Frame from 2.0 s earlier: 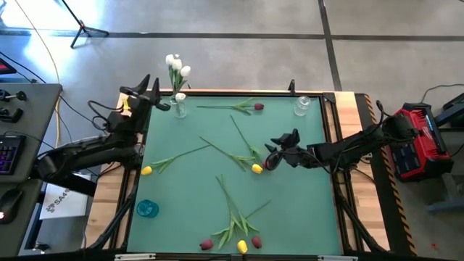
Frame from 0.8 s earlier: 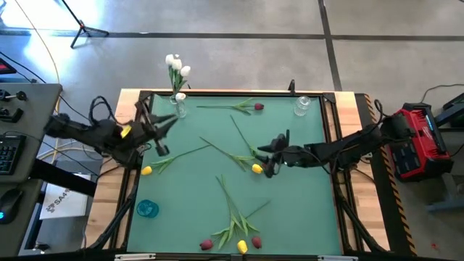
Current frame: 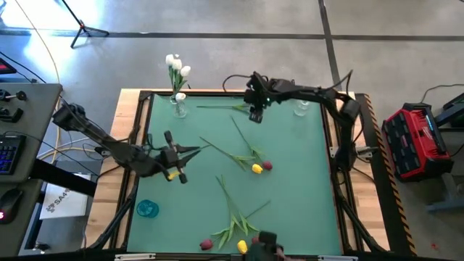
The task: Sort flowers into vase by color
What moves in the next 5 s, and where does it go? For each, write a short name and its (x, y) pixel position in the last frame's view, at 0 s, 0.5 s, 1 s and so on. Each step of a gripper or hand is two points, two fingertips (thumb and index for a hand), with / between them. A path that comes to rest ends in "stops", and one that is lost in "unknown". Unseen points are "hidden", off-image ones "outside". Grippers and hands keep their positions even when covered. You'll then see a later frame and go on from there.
dark red tulip: (236, 107) (236, 107) (237, 106) (250, 113) (245, 122) (245, 132) (246, 143) (245, 146) (242, 141) (237, 127) (231, 114)
human hand: (267, 259)/(278, 250) (274, 246)/(281, 235) (276, 244)/(283, 233) (279, 258)/(286, 248) outside outside outside outside outside outside outside
robot's left gripper: (200, 148)/(201, 150) (206, 143)/(207, 145) (208, 139)/(209, 141) (213, 143)/(214, 145) (217, 133)/(221, 143) (221, 135)/(223, 144) (224, 140)/(225, 148) (222, 144)/(222, 147) (221, 142)/(221, 142) (218, 131)/(218, 131) (214, 129)/(214, 129)
robot's right gripper: (251, 112)/(252, 106) (252, 109)/(252, 103) (256, 109)/(257, 108) (269, 119)/(269, 119) (265, 129)/(265, 129) (262, 149)/(262, 149) (262, 150)/(262, 150) (260, 150)/(260, 150) (248, 149)/(249, 145) (247, 134)/(249, 124) (246, 123)/(250, 114)

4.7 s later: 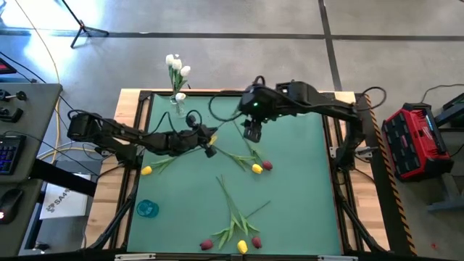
dark red tulip: (233, 117) (229, 111) (235, 114) (237, 124) (238, 133) (238, 140) (250, 127) (277, 95) (310, 76) (313, 77) (315, 83)
robot's left gripper: (217, 128)/(217, 128) (214, 128)/(214, 128) (220, 132)/(220, 132) (224, 141)/(224, 141) (224, 149)/(224, 150) (224, 151)/(224, 151) (223, 149)/(223, 152) (217, 142)/(219, 147) (216, 136)/(218, 140) stops
robot's right gripper: (243, 124)/(246, 114) (247, 127)/(251, 119) (244, 141)/(246, 133) (240, 152)/(242, 143) (225, 155)/(227, 145) (224, 151)/(225, 146) (226, 144)/(226, 144) (271, 97)/(271, 97) (307, 77)/(307, 77) (311, 83)/(311, 83) (307, 85)/(316, 84)

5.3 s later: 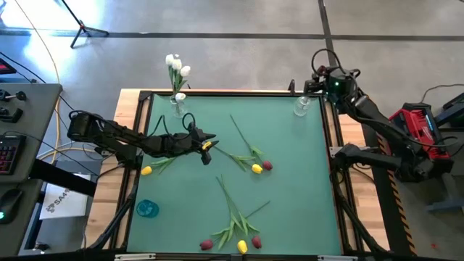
dark red tulip: (315, 86) (311, 90) (307, 95) (304, 97) stops
dark red tulip: (253, 146) (253, 146) (253, 146) (253, 146) (253, 146) (253, 146) (253, 146) (253, 147) (255, 150) (251, 152) (248, 154)
robot's left gripper: (216, 136)/(218, 141) (216, 136)/(218, 140) (216, 135)/(218, 140) (216, 135)/(218, 140) (216, 135)/(219, 139) (217, 135)/(219, 140) (217, 136)/(220, 141) (217, 136)/(220, 140) (217, 135)/(220, 141) (226, 139)/(227, 147) (224, 146)/(224, 153)
robot's right gripper: (312, 75)/(322, 74) (305, 71)/(314, 68) (296, 85)/(301, 78) (274, 108)/(278, 100) (256, 133)/(259, 124) (250, 143)/(254, 136) (250, 147)/(255, 141) (248, 151)/(252, 146) (254, 154)/(254, 153) (247, 152)/(247, 152) (244, 154)/(244, 154)

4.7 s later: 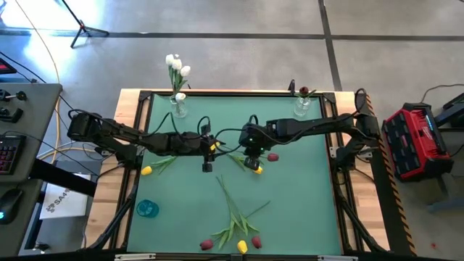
dark red tulip: (248, 153) (247, 155) (247, 156) (247, 153) (244, 134) (236, 114) (236, 115) (238, 121) (242, 133) (246, 145) (246, 150)
robot's left gripper: (226, 145)/(226, 152) (223, 147)/(224, 153) (223, 153)/(222, 156) (222, 153)/(222, 154) (222, 141)/(222, 141) (217, 135)/(217, 135) (218, 136)/(218, 136) (219, 142)/(219, 142) (220, 154)/(220, 154) (227, 162)/(227, 162) (228, 161)/(228, 161)
robot's right gripper: (245, 153)/(245, 153) (244, 156)/(244, 155) (244, 159)/(244, 159) (243, 160)/(243, 158) (244, 139)/(248, 132) (246, 155)/(249, 149) (244, 154)/(246, 148) (235, 150)/(237, 144) (226, 154)/(227, 147) (226, 155)/(227, 150) (226, 155)/(227, 155)

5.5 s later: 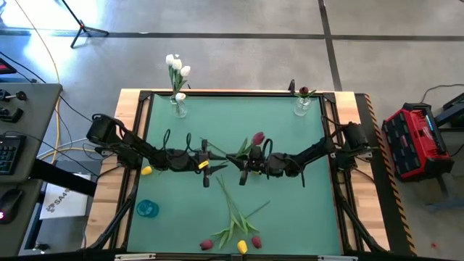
dark red tulip: (244, 150) (240, 150) (241, 150) (241, 146) (241, 143) (242, 144) (240, 143) (262, 132) (289, 119) (312, 102) (336, 89)
robot's left gripper: (227, 160)/(227, 165) (229, 162)/(229, 170) (229, 159)/(229, 159) (229, 156)/(229, 156) (227, 154)/(227, 154) (229, 156)/(229, 156) (228, 154)/(228, 156) (224, 149)/(226, 155) stops
robot's right gripper: (226, 156)/(226, 156) (223, 159)/(223, 159) (224, 158)/(224, 158) (223, 158)/(225, 149) (235, 152)/(236, 146) (232, 150)/(233, 147) (233, 146)/(233, 146) (257, 134)/(257, 134) (283, 120)/(283, 120) (306, 105)/(306, 105) (333, 88)/(333, 88)

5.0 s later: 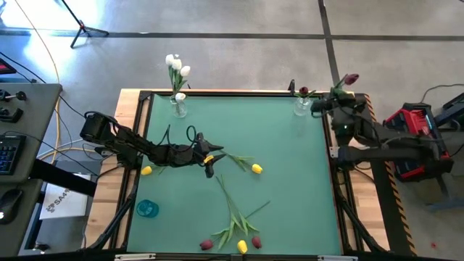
dark red tulip: (336, 89) (324, 81) (315, 85) (314, 90) (311, 94) (307, 96) stops
robot's left gripper: (224, 149)/(226, 154) (224, 146)/(226, 152) (223, 148)/(225, 153) (223, 148)/(225, 154) (223, 148)/(225, 153) (222, 146)/(224, 151) (217, 151)/(218, 156) (220, 163)/(220, 168) (233, 191)/(230, 196) (236, 204)/(232, 208) (235, 200)/(235, 200)
robot's right gripper: (333, 88)/(333, 88) (319, 82)/(319, 82) (310, 83)/(316, 83) (310, 83)/(318, 82) (315, 79)/(323, 78) (302, 98)/(305, 90) (279, 127)/(278, 118) (261, 154)/(260, 144) stops

